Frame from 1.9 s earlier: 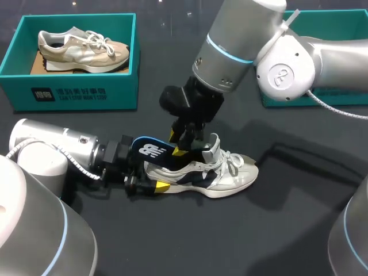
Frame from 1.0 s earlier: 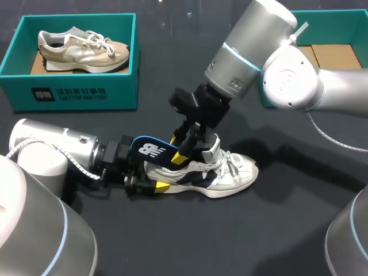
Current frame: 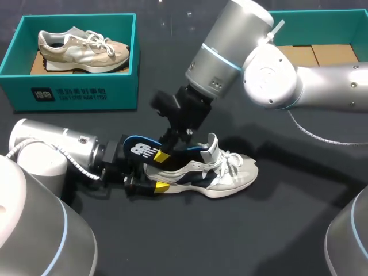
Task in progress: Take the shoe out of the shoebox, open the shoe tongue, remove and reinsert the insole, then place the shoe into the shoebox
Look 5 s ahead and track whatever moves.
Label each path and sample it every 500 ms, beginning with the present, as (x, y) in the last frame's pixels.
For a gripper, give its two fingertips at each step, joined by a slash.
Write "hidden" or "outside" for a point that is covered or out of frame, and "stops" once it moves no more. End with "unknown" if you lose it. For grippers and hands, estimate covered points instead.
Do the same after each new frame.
black and blue insole: (174, 158) (167, 153) (151, 141) (147, 131) (156, 129) (176, 128) (203, 124) (225, 121) (238, 125) (242, 130) (242, 133)
robot's right gripper: (156, 162)/(156, 161) (147, 155)/(147, 154) (132, 146)/(131, 144) (129, 127)/(129, 125) (132, 123)/(132, 121) (162, 123)/(162, 121) (184, 111)/(184, 109) (217, 115)/(217, 113) (225, 111)/(225, 110) (230, 115)/(230, 114) (229, 118)/(229, 117)

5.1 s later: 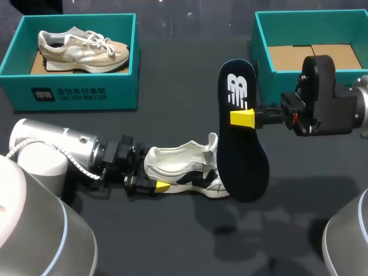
robot's left gripper: (172, 163)/(169, 186) (169, 161)/(166, 186) (158, 159)/(154, 184) (149, 151)/(143, 179) (147, 153)/(141, 182) (155, 149)/(147, 176) (157, 150)/(149, 178) (158, 150)/(151, 177) (165, 139)/(158, 166) (183, 127)/(177, 153) (193, 137)/(188, 161)

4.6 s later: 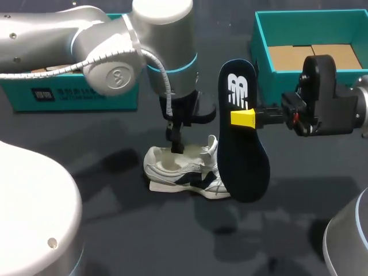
white sneaker: (200, 171) (199, 172) (199, 172) (199, 172) (197, 164) (193, 164) (191, 170) (190, 177) (189, 181) (192, 182) (193, 183)
robot's left gripper: (187, 128)/(181, 154) (193, 139)/(189, 164) (192, 153)/(190, 165) (192, 160)/(191, 160) (198, 149)/(197, 149) (196, 148)/(195, 148) (193, 153)/(192, 153) (195, 162)/(194, 162) (198, 168)/(197, 168) (200, 171)/(199, 171) (210, 170)/(200, 169)

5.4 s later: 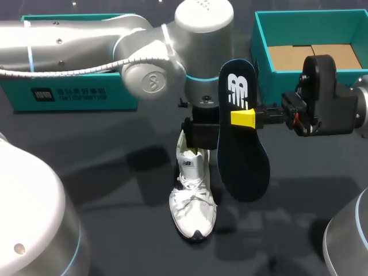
black and blue insole: (242, 133) (242, 133) (242, 133) (242, 133) (242, 133) (242, 133) (243, 133) (246, 128) (251, 109) (250, 95) (248, 87)
robot's left gripper: (228, 154)/(198, 154) (227, 124)/(194, 130) (219, 109)/(188, 120) (226, 93)/(200, 109) (221, 89)/(198, 109) (207, 76)/(197, 101) (206, 68)/(201, 96) (199, 63)/(196, 91) (193, 63)/(191, 92) stops
robot's right gripper: (230, 118)/(230, 117) (230, 118)/(230, 117) (230, 118)/(230, 117) (230, 118)/(230, 117) (230, 118)/(230, 117) (230, 118)/(230, 117) (230, 118)/(230, 117) (237, 110)/(236, 109) (239, 89)/(239, 89) (244, 63)/(243, 64) (237, 57)/(237, 58)

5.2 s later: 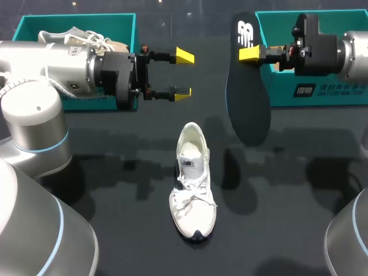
black and blue insole: (247, 84) (241, 85) (236, 86) (226, 87) (215, 88) (210, 89) (209, 88) (202, 89) (188, 92) (176, 93) (166, 91)
robot's left gripper: (193, 63)/(191, 92) (193, 63)/(191, 92) (197, 65)/(193, 92) (204, 70)/(198, 95) (202, 67)/(197, 95) (202, 76)/(199, 91) (207, 80)/(205, 89) (209, 85)/(208, 87) (196, 88)/(196, 90) (168, 96)/(167, 98) (163, 94)/(163, 97)
robot's right gripper: (238, 56)/(238, 57) (235, 57)/(234, 58) (226, 56)/(226, 58) (220, 56)/(220, 58) (204, 57)/(204, 59) (199, 61)/(199, 63) (199, 61)/(199, 63) (199, 61)/(199, 63) (204, 58)/(203, 74) (217, 59)/(215, 86) (217, 59)/(215, 86)

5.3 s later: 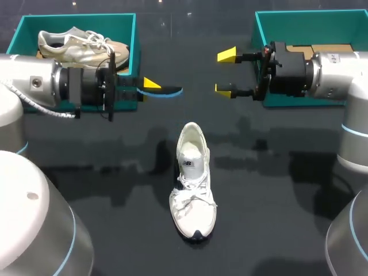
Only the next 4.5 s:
black and blue insole: (160, 91) (162, 86) (163, 82) (164, 78) (168, 87) (169, 93) (170, 96) (172, 97) (176, 98) (178, 99)
robot's left gripper: (160, 90)/(160, 92) (160, 87)/(159, 89) (166, 81)/(165, 83) (164, 74)/(163, 74) (168, 79)/(168, 78) (170, 84)/(169, 82) (169, 87)/(169, 85) (172, 87)/(172, 85) (178, 88)/(178, 86) (177, 88)/(177, 86)
robot's right gripper: (217, 59)/(215, 86) (217, 59)/(215, 86) (217, 59)/(215, 86) (217, 59)/(215, 86) (217, 59)/(215, 86) (217, 59)/(220, 84) (211, 49)/(226, 76) (198, 43)/(226, 66) (179, 40)/(216, 56) (159, 46)/(201, 53)

